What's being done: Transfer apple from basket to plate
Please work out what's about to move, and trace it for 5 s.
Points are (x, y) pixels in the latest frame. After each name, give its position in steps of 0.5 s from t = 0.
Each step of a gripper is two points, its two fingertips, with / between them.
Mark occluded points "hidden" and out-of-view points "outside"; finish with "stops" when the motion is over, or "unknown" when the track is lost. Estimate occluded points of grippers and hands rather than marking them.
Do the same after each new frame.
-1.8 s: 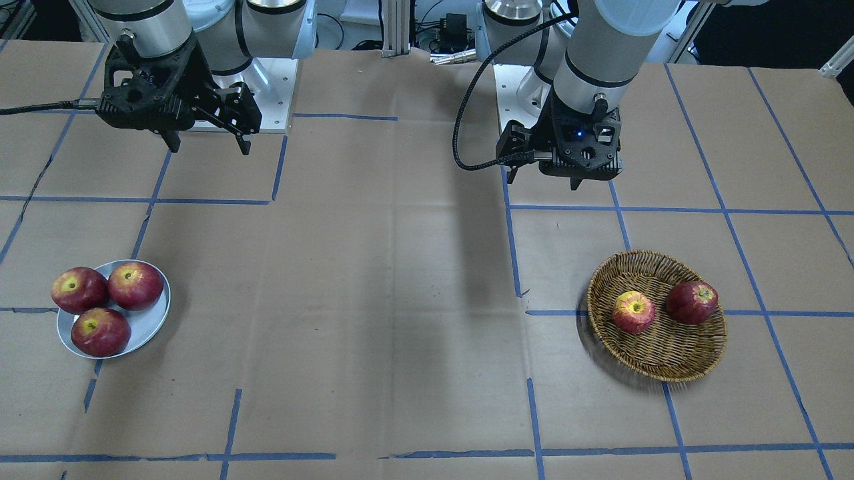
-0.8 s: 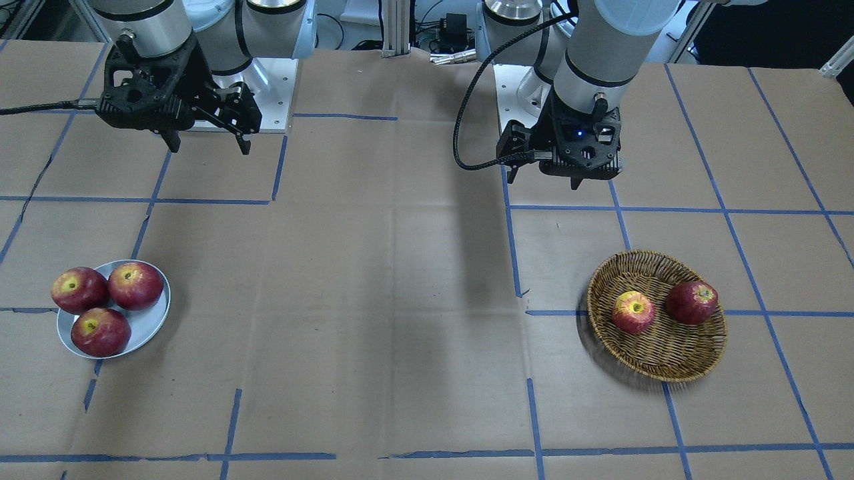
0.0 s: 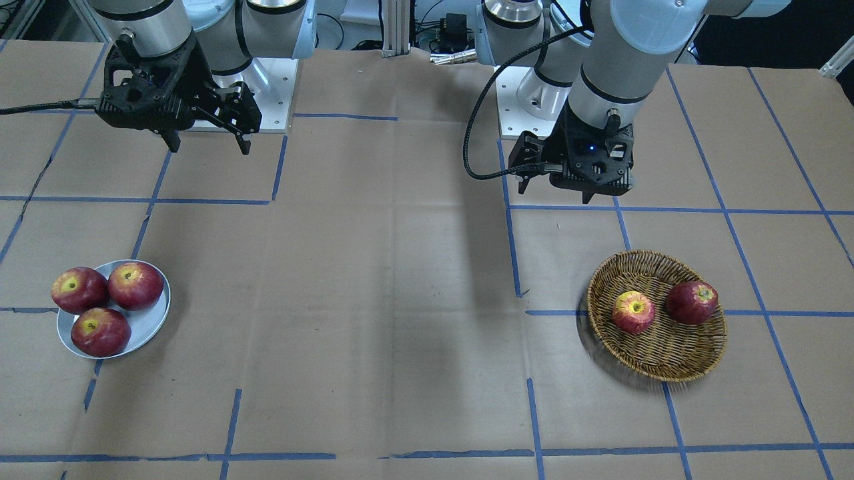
red-yellow apple: (632, 312) (632, 312) (632, 312) (632, 312) (632, 312) (632, 312) (636, 313) (641, 307) (578, 288) (498, 267) (438, 284)
robot's left gripper: (581, 200)/(523, 191) (625, 232)/(568, 219) (661, 272)/(608, 258) (668, 302)/(618, 289) (664, 318)/(616, 307) (652, 315)/(606, 303) (651, 317)/(616, 309) (655, 311)/(624, 305) (614, 281)/(581, 279) (512, 262)/(481, 266) (438, 275)/(408, 280)

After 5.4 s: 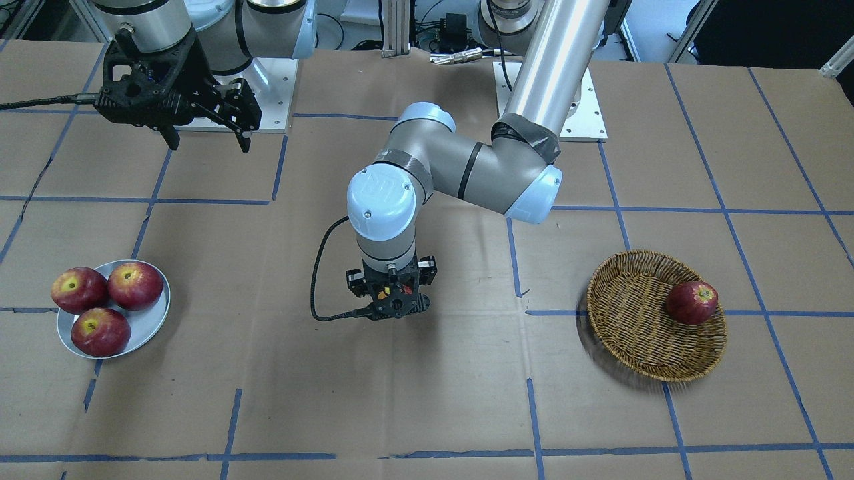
robot's left gripper: (411, 290)/(381, 296) (404, 302)/(375, 308) (404, 304)/(375, 310) (410, 299)/(368, 307) (427, 284)/(376, 292) (542, 233)/(482, 232) (603, 149)/(539, 145) (595, 148)/(534, 144) (590, 156)/(529, 151) (591, 165)/(530, 160) (589, 166)/(529, 161)
robot's right gripper: (244, 148)/(179, 145) (241, 149)/(175, 147) (240, 157)/(174, 155) (239, 164)/(172, 162) (239, 165)/(172, 163) (240, 165)/(173, 163) (260, 174)/(194, 172) (334, 214)/(271, 210) (401, 263)/(345, 257) (417, 291)/(367, 286) (410, 305)/(362, 300)

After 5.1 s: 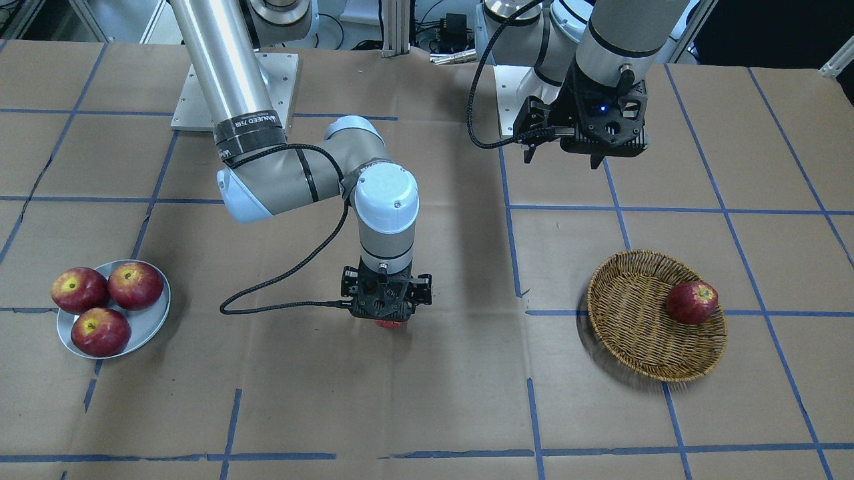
red-yellow apple: (388, 307) (386, 306) (366, 294) (326, 275) (220, 251) (124, 232) (65, 232) (72, 253) (78, 274) (83, 289) (83, 289)
robot's right gripper: (409, 307)/(362, 302) (406, 310)/(368, 306) (400, 308)/(368, 305) (347, 276)/(311, 274) (253, 241)/(213, 241) (148, 230)/(106, 232) (94, 232)/(54, 236) (95, 265)/(57, 270) (103, 284)/(67, 289) (107, 284)/(62, 291) (92, 264)/(28, 271)

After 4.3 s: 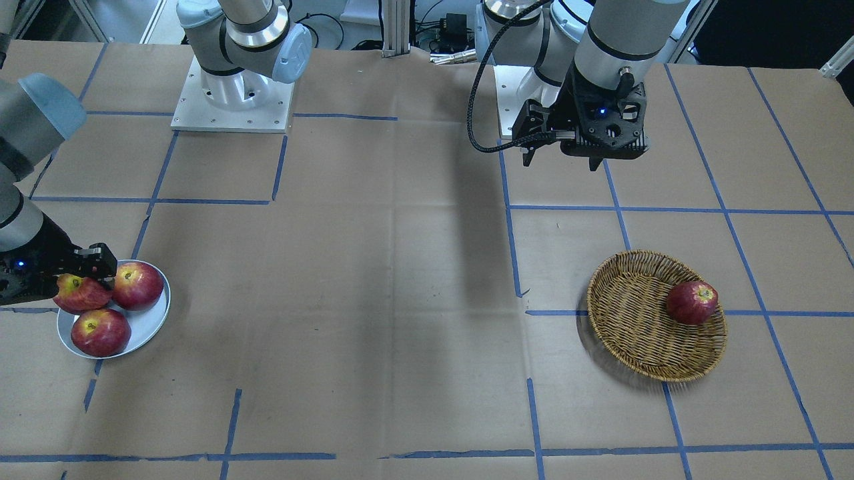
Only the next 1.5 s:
robot's right gripper: (106, 286)/(69, 291) (102, 275)/(41, 283) (87, 224)/(17, 230) (185, 168)/(116, 170)

